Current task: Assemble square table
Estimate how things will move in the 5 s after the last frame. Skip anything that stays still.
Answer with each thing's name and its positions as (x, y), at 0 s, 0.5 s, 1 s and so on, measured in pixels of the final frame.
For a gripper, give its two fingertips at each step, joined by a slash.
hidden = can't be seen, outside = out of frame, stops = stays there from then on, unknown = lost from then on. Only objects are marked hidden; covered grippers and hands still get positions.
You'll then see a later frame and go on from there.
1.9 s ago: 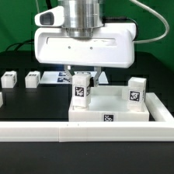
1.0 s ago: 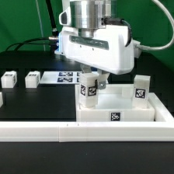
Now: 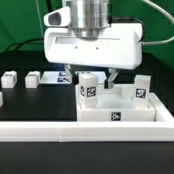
white square tabletop: (113, 103) (113, 103) (113, 103) (111, 103) (110, 103) (109, 103) (108, 102) stops
gripper: (77, 84)/(105, 88) (73, 86)/(104, 85) (73, 87)/(102, 84) (78, 86)/(98, 84) (78, 86)/(92, 85) (80, 86)/(94, 87) (85, 86)/(96, 87) (86, 86)/(96, 88) (78, 85)/(107, 88) (77, 86)/(109, 86) (76, 87)/(106, 85)

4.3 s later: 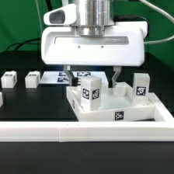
gripper: (77, 86)/(108, 87) (76, 87)/(107, 86) (76, 87)/(105, 84) (84, 86)/(97, 85) (82, 86)/(96, 86) (81, 86)/(96, 87) (85, 86)/(97, 88) (87, 86)/(95, 88) (83, 85)/(99, 89) (74, 86)/(104, 88) (74, 87)/(106, 87)

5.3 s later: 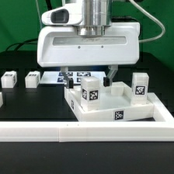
white table leg with tags: (91, 94) (90, 94) (89, 94) (90, 94) (91, 93) (91, 93) (89, 93) (87, 94) stops
gripper: (73, 88)/(103, 86) (79, 87)/(98, 86) (81, 87)/(95, 87) (83, 87)/(97, 88) (86, 86)/(97, 88) (89, 86)/(95, 89) (88, 86)/(90, 89) (80, 86)/(97, 91) (73, 87)/(100, 90) (73, 88)/(104, 90) (70, 88)/(102, 89)

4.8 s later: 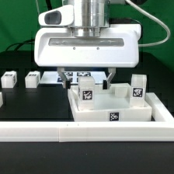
white table leg with tags: (86, 94) (86, 94) (86, 94) (84, 94) (80, 93) (77, 93) stops
white table leg with tags: (138, 91) (138, 91) (137, 92) (138, 95) (135, 98) (132, 98) stops
gripper: (70, 88)/(102, 89) (76, 89)/(96, 89) (78, 89)/(93, 89) (77, 88)/(91, 89) (74, 87)/(86, 90) (69, 86)/(92, 90) (66, 82)/(95, 85) (66, 82)/(95, 86) (64, 83)/(93, 85) (58, 82)/(88, 84) (54, 84)/(82, 86)

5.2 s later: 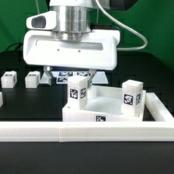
white square tabletop: (106, 105) (106, 105) (106, 105) (106, 105) (106, 105) (106, 105) (105, 105) (102, 105) (102, 105) (102, 104) (102, 102)
white table leg with tags: (77, 93) (77, 93) (77, 93) (77, 93) (77, 93) (77, 93) (77, 93) (73, 92) (73, 92) (75, 92) (82, 91)
white table leg with tags: (132, 98) (132, 98) (132, 98) (132, 98) (132, 98) (132, 98) (131, 98) (128, 97) (128, 97) (129, 96) (132, 92)
gripper: (55, 85)/(83, 88) (58, 89)/(86, 91) (54, 90)/(81, 92) (54, 93)/(81, 95) (58, 95)/(85, 98) (56, 96)/(82, 99) (60, 97)/(82, 99) (70, 98)/(73, 98) (70, 98)/(72, 98) (70, 98)/(72, 98) (69, 98)/(71, 98)

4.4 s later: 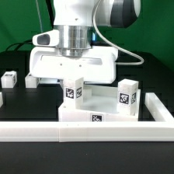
white square tabletop: (102, 105) (102, 102) (103, 100) (100, 97) (98, 96) (94, 94) (89, 93) (98, 95) (100, 96) (92, 98) (82, 100)
white table leg with tags: (73, 92) (81, 92) (88, 91) (94, 89) (100, 87) (109, 84) (109, 82) (122, 84) (126, 85) hidden hidden
white table leg with tags: (128, 97) (132, 93) (135, 88) (135, 83) (133, 80) (127, 76) (117, 73) (122, 74) hidden hidden hidden
gripper: (70, 98)/(72, 98) (69, 98)/(71, 98) (71, 98)/(73, 98) (67, 98)/(70, 98) (69, 98)/(72, 98) (74, 99)/(76, 99) (73, 100)/(74, 99) (94, 103)/(94, 102) (97, 107)/(97, 106) (99, 108)/(97, 107) (104, 109)/(101, 108)

